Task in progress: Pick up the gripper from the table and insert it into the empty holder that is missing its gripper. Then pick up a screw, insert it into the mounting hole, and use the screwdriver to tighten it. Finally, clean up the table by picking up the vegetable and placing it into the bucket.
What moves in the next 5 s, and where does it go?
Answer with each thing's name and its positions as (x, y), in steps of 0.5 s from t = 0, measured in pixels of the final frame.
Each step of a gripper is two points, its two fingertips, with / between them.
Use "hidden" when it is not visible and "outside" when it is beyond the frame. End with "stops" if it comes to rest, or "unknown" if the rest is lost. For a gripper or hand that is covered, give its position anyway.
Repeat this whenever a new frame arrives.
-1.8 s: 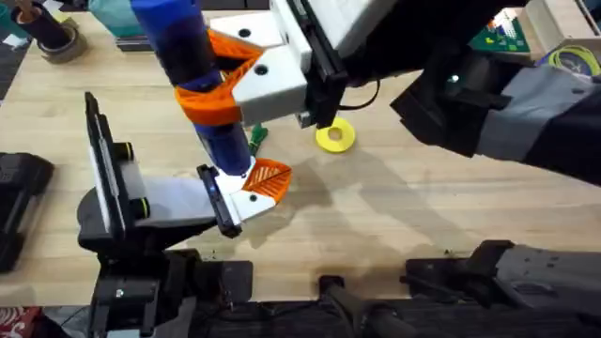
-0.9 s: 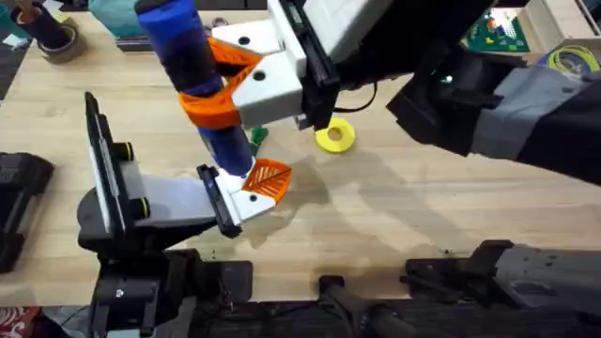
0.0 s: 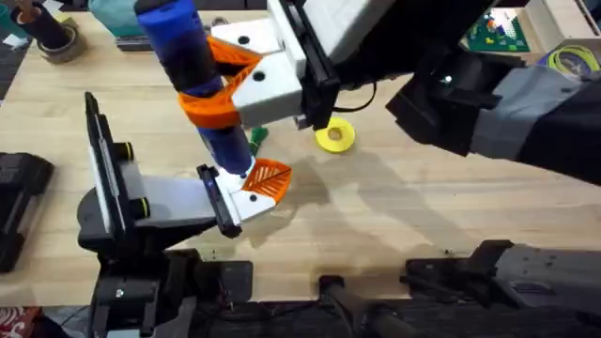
robot's right gripper: (172, 90)/(172, 90) (171, 93)/(171, 93) (172, 93)/(172, 93) (174, 96)/(174, 96) (175, 101)/(175, 101) (176, 107)/(176, 107) (176, 107)/(176, 107) (174, 105)/(174, 105) (170, 100)/(170, 100) (165, 87)/(165, 87) (169, 90)/(169, 90)

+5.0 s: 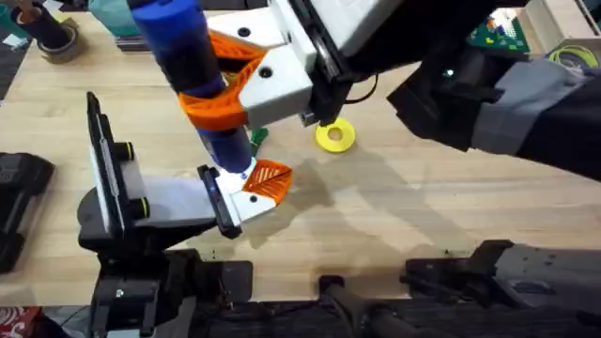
blue electric screwdriver: (195, 79) (198, 84) (197, 87) (199, 91) (199, 94) (199, 76) (233, 53) (316, 25) (415, 42) (425, 95) (426, 116)
robot's right gripper: (169, 90)/(169, 90) (174, 97)/(174, 97) (172, 102)/(172, 102) (176, 106)/(176, 106) (176, 107)/(176, 107) (171, 101)/(171, 101) outside outside (393, 28)/(393, 28) (406, 97)/(406, 97) (407, 115)/(407, 115)

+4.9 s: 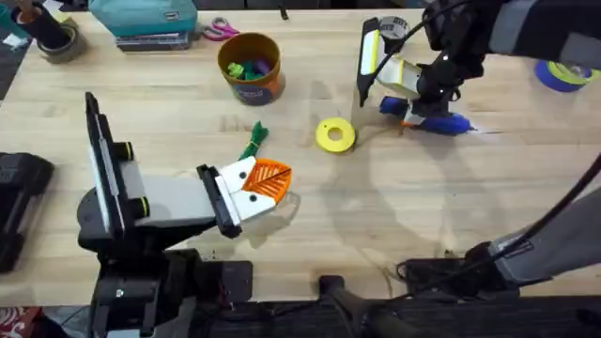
green toy vegetable: (254, 143) (254, 143) (254, 143) (254, 143) (254, 143) (254, 143) (254, 143) (254, 143) (254, 143) (250, 128) (247, 113)
robot's left gripper: (291, 172)/(291, 172) (291, 172)/(291, 172) (279, 147)/(304, 197) (259, 129)/(294, 167) (213, 98)/(262, 115) (201, 114)/(248, 117) (217, 127)/(265, 133) (226, 135)/(271, 142) (233, 134)/(272, 142) (255, 143)/(259, 144) (257, 139)/(257, 139)
robot's right gripper: (407, 115)/(407, 115) (406, 132)/(409, 97) (397, 103)/(421, 67) (414, 45)/(468, 34) (457, 92)/(518, 83) (441, 141)/(496, 130) stops

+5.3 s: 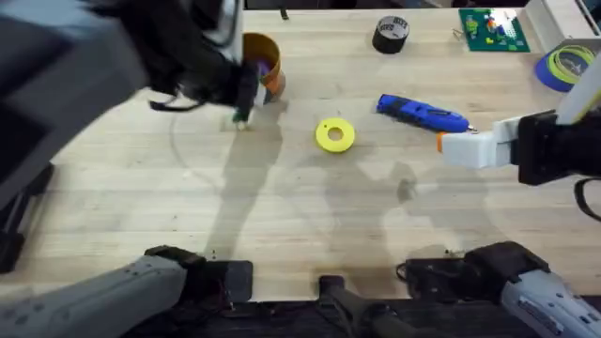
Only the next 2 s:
green toy vegetable: (245, 104) (246, 79) (247, 59) (247, 64) (247, 68)
robot's left gripper: (252, 96)/(252, 96) (246, 29)/(246, 29) (246, 35)/(246, 35) (241, 43)/(241, 43) (219, 49)/(262, 55)

